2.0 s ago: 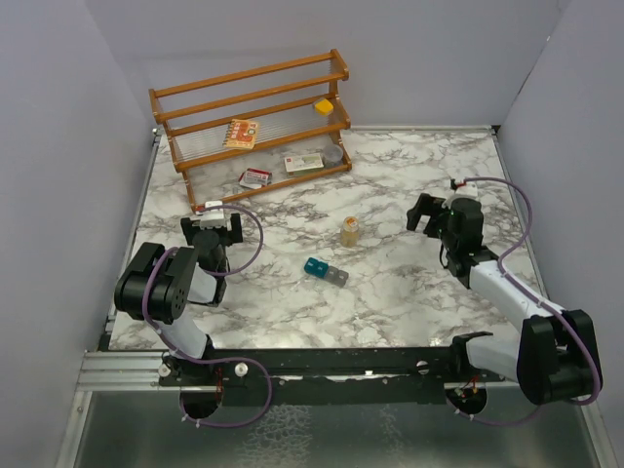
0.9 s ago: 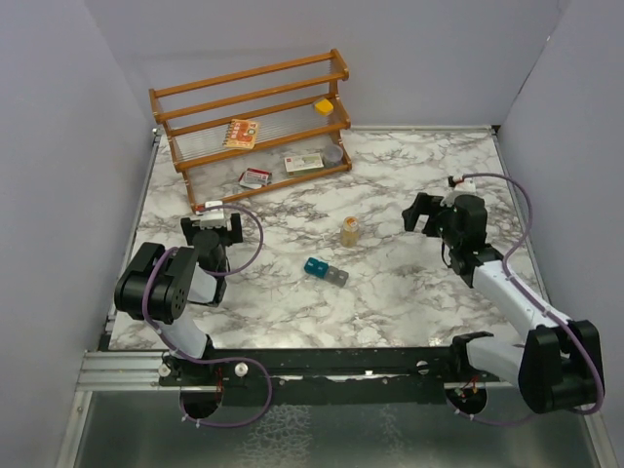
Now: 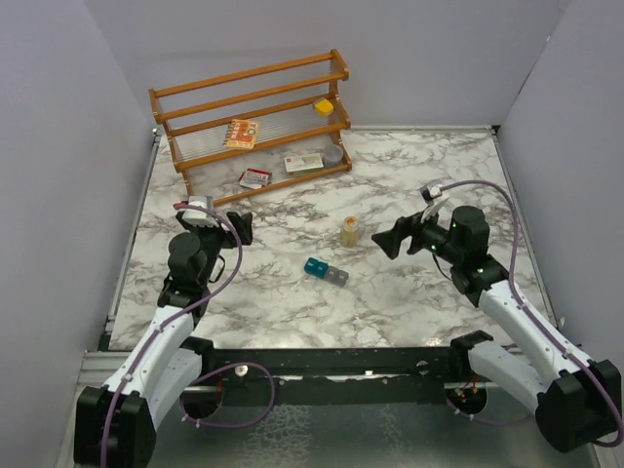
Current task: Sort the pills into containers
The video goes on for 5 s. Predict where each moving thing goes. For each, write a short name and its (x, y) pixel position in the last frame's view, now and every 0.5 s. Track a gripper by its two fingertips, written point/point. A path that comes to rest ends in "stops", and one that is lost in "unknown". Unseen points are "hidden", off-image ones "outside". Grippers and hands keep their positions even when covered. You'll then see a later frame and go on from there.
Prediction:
robot's left gripper: (217, 212)/(250, 213) (226, 231)/(254, 226) (239, 250)/(263, 248) (246, 251)/(269, 249) (246, 250)/(270, 248) (247, 253)/(271, 251) (248, 253)/(271, 251) (248, 253)/(271, 251) (248, 253)/(271, 250) (247, 251)/(269, 249) (257, 244)/(276, 242)
robot's right gripper: (373, 235)/(398, 221) (351, 265)/(372, 250) (343, 276)/(363, 262) (335, 289)/(354, 274) (331, 284)/(350, 269) (332, 282)/(350, 268) (333, 283)/(348, 271) (331, 280)/(344, 270) (334, 282)/(344, 273) (332, 282)/(343, 273) (334, 273)/(345, 263)

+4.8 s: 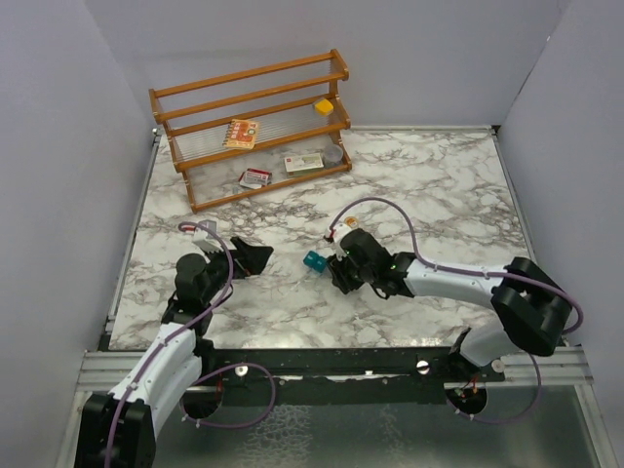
teal and grey pill organizer: (325, 267) (323, 256) stops
robot's left gripper: (249, 249)/(271, 247) (268, 237)/(283, 237) (290, 245)/(305, 244) (302, 245)/(312, 242) (311, 250)/(317, 249) stops
robot's right gripper: (335, 281)/(345, 272) (334, 270)/(344, 259) (334, 272)/(344, 261) (334, 275)/(343, 264) (333, 273)/(342, 262) (333, 270)/(343, 259) (334, 273)/(344, 261) (334, 274)/(343, 263) (334, 273)/(344, 262) (336, 269)/(346, 257) (336, 260)/(364, 234)

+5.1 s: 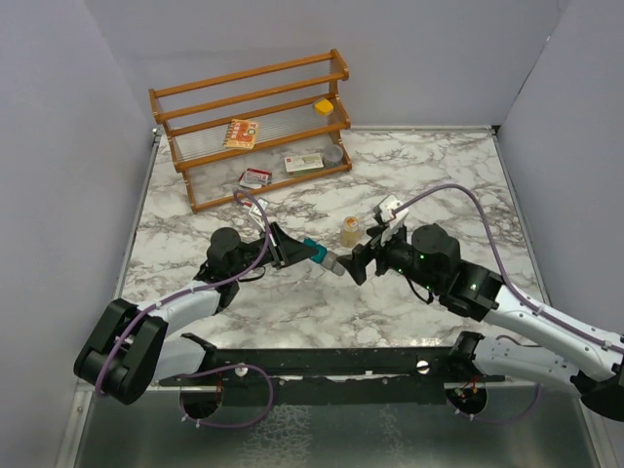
robot's right gripper: (338, 257)/(366, 230) (340, 257)/(363, 236) (339, 262)/(356, 244) (336, 263)/(354, 244) (336, 263)/(353, 246) (337, 259)/(353, 244) (339, 248)/(348, 240) (337, 241)/(346, 233) (337, 245)/(347, 236) (334, 246)/(343, 238) (337, 244)/(339, 242)

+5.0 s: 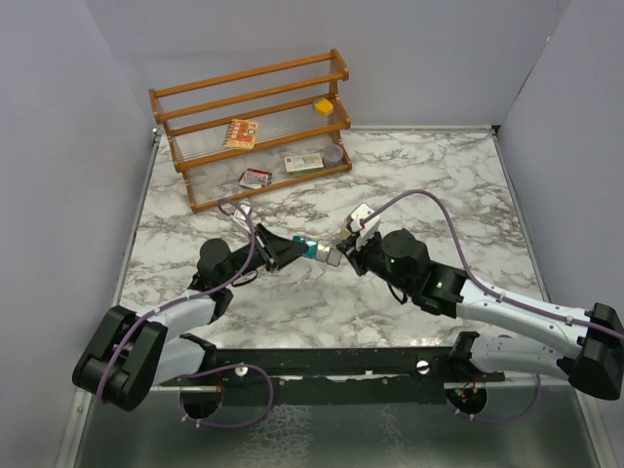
teal and grey pill organizer: (317, 251) (316, 243) (328, 260) (327, 267) (315, 268) stops
robot's left gripper: (307, 248)/(308, 245) (306, 250)/(309, 242) (291, 254)/(299, 252) (278, 252)/(295, 249) (278, 254)/(295, 251) (278, 254)/(295, 252) (277, 254)/(295, 252) (277, 254)/(295, 252) (277, 255)/(295, 252) (278, 255)/(295, 252) (279, 247)/(297, 247)
robot's right gripper: (337, 244)/(339, 242) (334, 247)/(336, 245) (336, 258)/(337, 257) (339, 261)/(341, 260) (329, 269)/(336, 264) (333, 253)/(346, 244) (343, 226)/(361, 219) (343, 227)/(361, 220) (341, 228)/(359, 222) (342, 226)/(357, 221) (342, 221)/(356, 215)

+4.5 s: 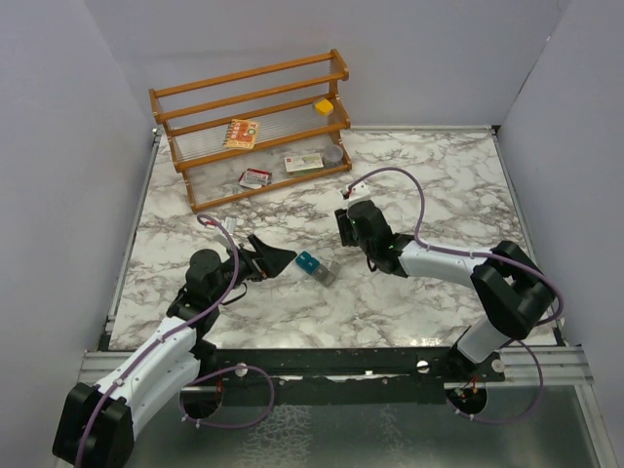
clear bottle of yellow pills: hidden hidden hidden (337, 222) (331, 246) (327, 255) (324, 255) (325, 249) stops
robot's left gripper: (277, 255)/(295, 252) (278, 248)/(296, 248) (282, 238)/(300, 251) (299, 233)/(312, 260) (319, 240)/(324, 269) (330, 251)/(333, 279) (329, 248)/(332, 277) (328, 245)/(332, 272) (327, 244)/(331, 268) stops
robot's right gripper: (342, 226)/(357, 221) (343, 223)/(356, 218) (338, 199)/(351, 191) (336, 220)/(345, 208) (330, 243)/(336, 230) (326, 252)/(332, 240) (324, 253)/(329, 241) (330, 242)/(336, 229) stops

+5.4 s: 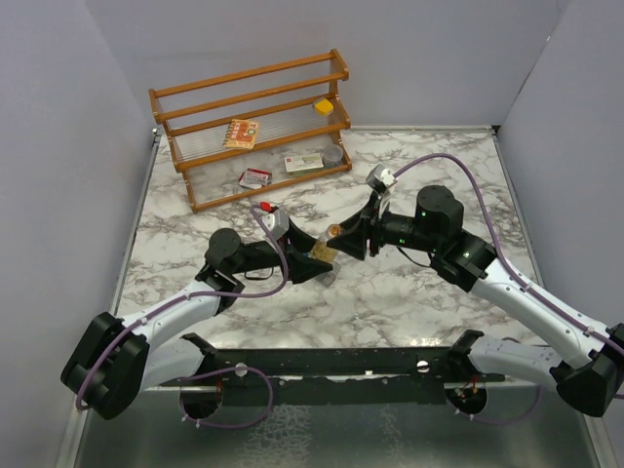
clear bottle of yellow pills: (326, 245) (326, 243) (315, 234) (308, 229) (308, 231) (310, 236) (311, 239) (313, 241) (313, 242) (314, 255) (315, 274)
robot's left gripper: (329, 246)/(332, 263) (327, 246)/(331, 262) (316, 239)/(323, 254) (308, 233)/(317, 246) (304, 235)/(314, 249) (312, 242)/(320, 257) (315, 243)/(321, 260) (316, 244)/(322, 261) (317, 247)/(322, 264) (320, 259)/(320, 277) (326, 281)/(319, 298)
robot's right gripper: (328, 241)/(334, 230) (326, 246)/(341, 217) (335, 230)/(356, 208) (324, 206)/(336, 194) (315, 197)/(341, 175) (310, 229)/(323, 205) (313, 237)/(321, 220) (315, 233)/(319, 222) (313, 235)/(317, 223) (317, 248)/(319, 234) (318, 270)/(312, 254)

